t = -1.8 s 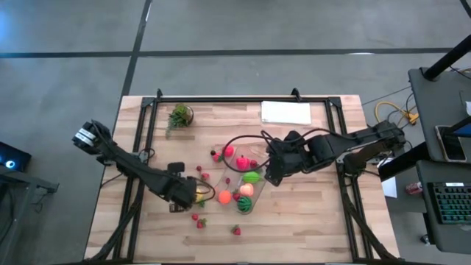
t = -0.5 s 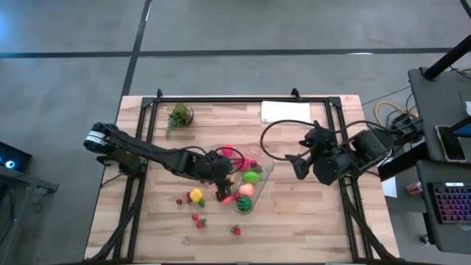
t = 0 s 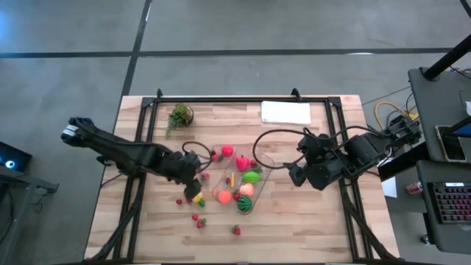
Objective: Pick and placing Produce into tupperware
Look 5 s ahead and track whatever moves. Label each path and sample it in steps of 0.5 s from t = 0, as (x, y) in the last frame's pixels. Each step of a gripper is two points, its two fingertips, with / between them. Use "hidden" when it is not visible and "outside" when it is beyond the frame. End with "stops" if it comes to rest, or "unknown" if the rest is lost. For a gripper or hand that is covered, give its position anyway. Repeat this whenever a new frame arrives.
robot's left gripper: (196, 176)/(201, 185) (180, 194)/(185, 205) (178, 197)/(182, 208) (175, 195)/(178, 206) (177, 194)/(180, 205) (178, 199)/(180, 208) (180, 201)/(181, 204) (178, 204)/(179, 207) (206, 181)/(207, 184) (232, 171)/(234, 175) (215, 165)/(220, 175)
robot's right gripper: (284, 163)/(297, 150) (284, 163)/(297, 150) (284, 164)/(297, 149) (284, 165)/(296, 150) (282, 166)/(294, 151) (282, 165)/(294, 149) (282, 165)/(294, 149) (282, 165)/(294, 149) (281, 163)/(294, 148) (287, 156)/(300, 144) (290, 150)/(305, 141)

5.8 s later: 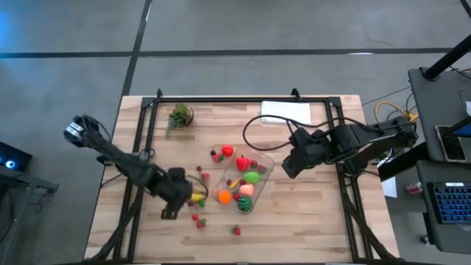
yellow pepper with green stem: (197, 197) (197, 197) hidden hidden hidden hidden hidden hidden hidden hidden (227, 179)
robot's left gripper: (185, 193)/(183, 205) (194, 189)/(192, 201) (199, 191)/(195, 202) (199, 190)/(196, 201) (200, 187)/(197, 198) (201, 185)/(198, 195) (204, 185)/(200, 197) (204, 185)/(201, 196) (204, 187)/(201, 195) (203, 183)/(201, 191) (218, 170)/(218, 180)

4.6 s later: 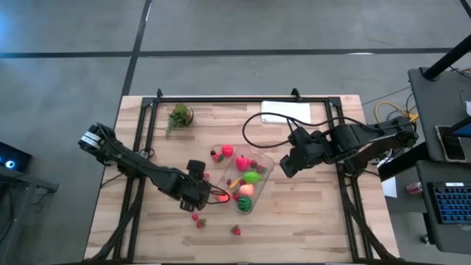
yellow pepper with green stem: hidden (227, 179) (236, 187) (238, 182) stops
robot's left gripper: (204, 180)/(202, 188) (229, 175)/(229, 185) (231, 174)/(233, 188) (196, 163)/(201, 178) (185, 174)/(190, 189) (183, 187)/(185, 203) (181, 193)/(178, 209) (180, 194)/(179, 211) (180, 192)/(178, 209) (178, 190)/(177, 206) (179, 189)/(177, 205)
robot's right gripper: (281, 161)/(295, 150) (282, 160)/(296, 149) (284, 160)/(298, 149) (286, 160)/(300, 148) (283, 163)/(297, 151) (268, 209)/(279, 196) (239, 248)/(253, 242) (237, 241)/(252, 237) (233, 234)/(249, 232) (231, 232)/(247, 230) (240, 228)/(256, 226)

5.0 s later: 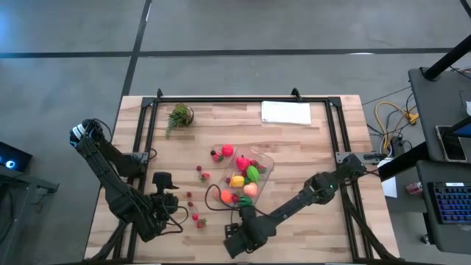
robot's left gripper: (179, 189)/(177, 205) (179, 189)/(177, 206) (179, 189)/(177, 206) (179, 189)/(177, 206) (179, 189)/(177, 206) (179, 189)/(177, 206) (179, 189)/(177, 206) (179, 189)/(177, 206) (173, 183)/(174, 199) (169, 186)/(173, 201) (182, 189)/(181, 204)
robot's right gripper: (239, 228)/(255, 227) (257, 226)/(274, 224) (253, 225)/(269, 222) (257, 223)/(269, 222) (256, 222)/(269, 219) (257, 223)/(266, 220) (257, 226)/(264, 224) (246, 214)/(253, 212) (240, 181)/(250, 177) (238, 178)/(256, 172) (243, 188)/(260, 180)

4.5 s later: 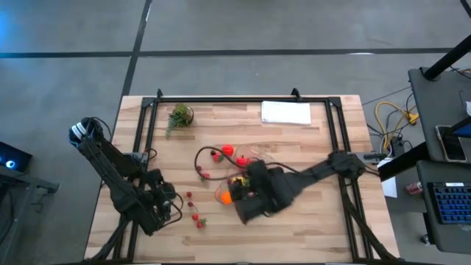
dark red cherry: (189, 194) (189, 194) hidden hidden hidden hidden hidden (233, 189) stops
robot's left gripper: (169, 186)/(173, 201) (182, 189)/(181, 204) (189, 186)/(188, 195) (190, 193)/(189, 198) (190, 194)/(189, 198) (195, 195)/(195, 197) (219, 183)/(219, 186) (225, 177)/(223, 189) (185, 186)/(182, 200) (192, 201)/(185, 214) (191, 202)/(188, 210)
robot's right gripper: (238, 178)/(256, 172) (243, 188)/(260, 180) (245, 190)/(262, 181) (246, 190)/(262, 180) (246, 190)/(262, 180) (247, 185)/(263, 176) (253, 172)/(269, 163) (254, 172)/(270, 162) (252, 167)/(268, 158) (252, 170)/(268, 160) (253, 173)/(269, 164)

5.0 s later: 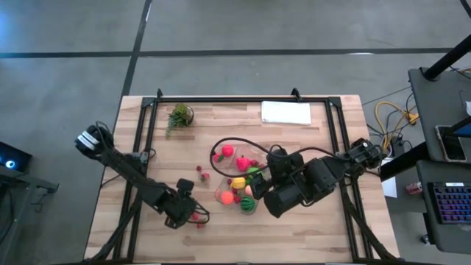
robot's left gripper: (191, 202)/(188, 210) (191, 202)/(189, 207) (193, 204)/(191, 208) (194, 201)/(194, 202) (218, 185)/(218, 186) (234, 179)/(234, 189) (218, 168)/(219, 180) (212, 158)/(215, 170) (212, 150)/(215, 162) (218, 133)/(221, 144) (225, 131)/(227, 141)
robot's right gripper: (253, 173)/(269, 164) (253, 173)/(269, 164) (253, 173)/(269, 164) (253, 173)/(269, 163) (255, 169)/(271, 160) (261, 163)/(277, 154) (282, 171)/(295, 158) (265, 192)/(265, 176) (293, 157)/(290, 143) (300, 159)/(296, 146) (297, 154)/(296, 142)

